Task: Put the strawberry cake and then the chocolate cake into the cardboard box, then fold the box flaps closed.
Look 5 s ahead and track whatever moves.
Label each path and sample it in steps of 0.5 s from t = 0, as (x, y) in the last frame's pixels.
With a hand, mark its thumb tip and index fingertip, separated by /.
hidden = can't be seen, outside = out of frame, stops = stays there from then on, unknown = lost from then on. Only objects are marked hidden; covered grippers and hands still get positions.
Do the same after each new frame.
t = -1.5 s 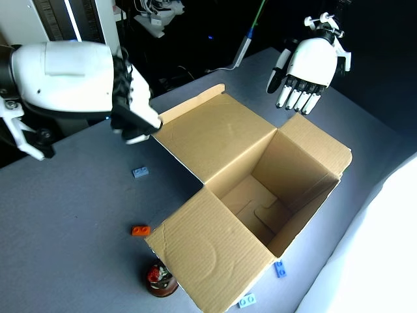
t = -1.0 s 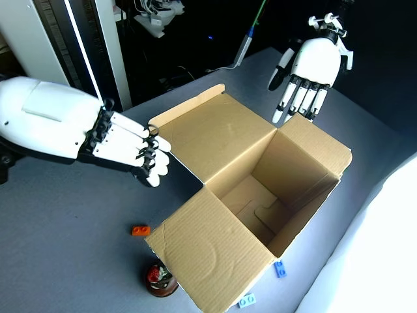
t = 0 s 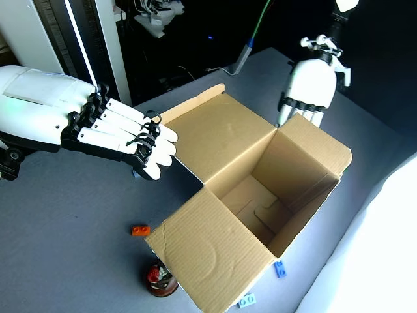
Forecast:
right robot hand: (280, 110)/(276, 133) (283, 119)/(282, 142) (285, 128)/(288, 152) (285, 137)/(289, 159) (287, 141)/(291, 161) (287, 142)/(290, 161) (286, 143)/(288, 158) (286, 143)/(287, 156) (300, 140)/(304, 156) (312, 130)/(319, 148) (321, 124)/(330, 140)

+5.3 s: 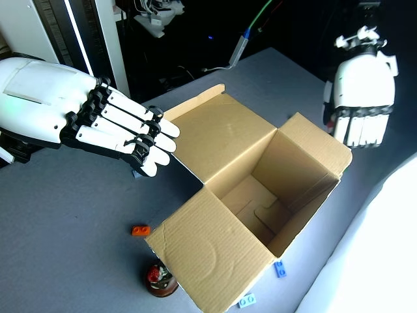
strawberry roll cake: (339, 125) (367, 120) (355, 118) (343, 115) (327, 131) (300, 147) (285, 160) (268, 182) (239, 211) (231, 213) (231, 212)
left robot hand: (140, 126)/(178, 134) (140, 127)/(177, 135) (140, 126)/(178, 134) (141, 126)/(179, 134) (140, 126)/(178, 134) (140, 126)/(177, 134) (140, 126)/(178, 133) (139, 127)/(177, 134) (138, 128)/(176, 136) (98, 185)/(139, 236) (99, 229)/(146, 303)
right robot hand: (327, 123)/(338, 141) (347, 119)/(370, 137) (333, 117)/(347, 134) (320, 114)/(323, 132) (308, 127)/(304, 152) (280, 139)/(268, 168) (264, 151)/(251, 181) (273, 150)/(266, 193) (286, 142)/(289, 206) (306, 127)/(322, 187) (314, 105)/(335, 153)

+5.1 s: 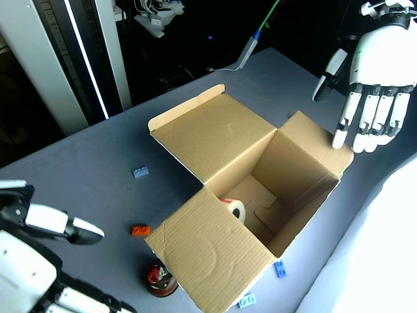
round chocolate cake: (162, 280) (162, 280) hidden hidden (162, 280) (161, 279) (139, 290) (157, 306) (190, 288) hidden hidden
left robot hand: (102, 237)/(150, 312) (128, 254)/(160, 312) (148, 245)/(185, 303) (159, 242)/(199, 296) (155, 251)/(189, 294) (155, 256)/(181, 288) (139, 277)/(159, 306) (156, 294)/(173, 312) (200, 254)/(236, 289) (277, 160)/(300, 176) (270, 175)/(293, 183)
right robot hand: (315, 100)/(336, 146) (302, 87)/(328, 130) (281, 86)/(297, 129) (265, 87)/(274, 128) (260, 86)/(270, 126) (257, 85)/(266, 124) (259, 86)/(268, 125) (258, 86)/(268, 125) (256, 88)/(268, 125) (258, 93)/(272, 129) (259, 95)/(273, 130)

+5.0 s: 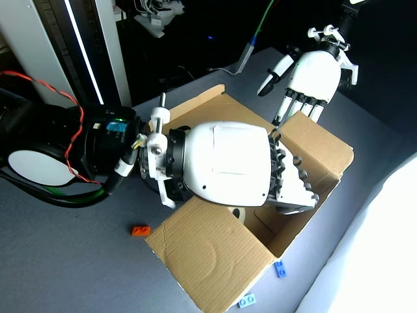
cardboard box: (246, 192) (247, 194) (247, 193) (247, 192) (247, 192) (247, 192) (247, 192) (245, 193) (242, 198) (241, 201) (246, 204)
left robot hand: (270, 175)/(293, 183) (267, 176)/(300, 179) (238, 192)/(276, 227) (208, 207)/(253, 275) (171, 230)/(212, 312) (152, 246)/(157, 292) (145, 239)/(158, 282) (146, 245)/(159, 292) (147, 245)/(160, 294) (150, 239)/(162, 288) (161, 226)/(179, 280)
right robot hand: (259, 95)/(273, 130) (260, 96)/(274, 130) (270, 98)/(290, 129) (280, 100)/(305, 127) (292, 100)/(323, 124) (304, 104)/(324, 122) (303, 104)/(323, 123) (289, 99)/(306, 122) (268, 100)/(281, 128) (255, 107)/(266, 134) (254, 110)/(262, 139)

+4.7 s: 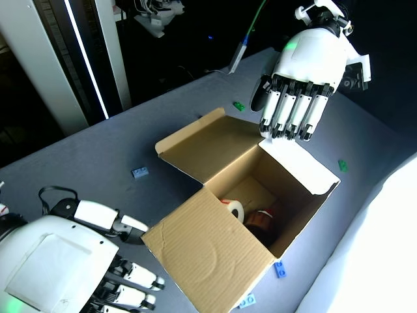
cardboard box: (241, 202) (249, 205) (257, 209) (263, 201) (258, 191) (257, 190) (256, 190) stops
left robot hand: (151, 236)/(163, 284) (167, 220)/(189, 276) (182, 203)/(216, 269) (206, 185)/(240, 245) (214, 156)/(253, 214) (229, 138)/(265, 184) (228, 141)/(270, 189) (228, 145)/(273, 196) (220, 142)/(254, 181) (212, 147)/(249, 183) (214, 154)/(247, 199)
right robot hand: (253, 110)/(265, 136) (254, 110)/(261, 141) (255, 110)/(257, 146) (260, 106)/(260, 143) (287, 115)/(300, 155) (283, 127)/(295, 163) (294, 126)/(311, 162) (311, 115)/(331, 156) (306, 89)/(320, 125) (277, 90)/(280, 122) (253, 92)/(253, 118)

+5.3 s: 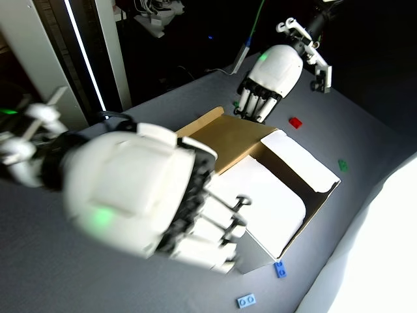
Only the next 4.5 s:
cardboard box: (253, 188) (250, 184) (254, 174) (260, 179) (268, 193) (270, 199) stops
left robot hand: (215, 158)/(246, 209) (145, 198)/(169, 279) (148, 186)/(173, 262) (149, 181)/(175, 255) (149, 181)/(176, 255) (150, 180)/(177, 253) (152, 178)/(179, 251) (152, 178)/(180, 251) (151, 178)/(176, 252) (150, 181)/(146, 238)
right robot hand: (238, 93)/(237, 115) (225, 95)/(224, 112) (225, 82)/(229, 102) (233, 83)/(239, 110) (246, 94)/(251, 130) (252, 105)/(256, 146) (253, 116)/(258, 159) (276, 108)/(285, 148) (292, 90)/(304, 128) (278, 75)/(291, 97)

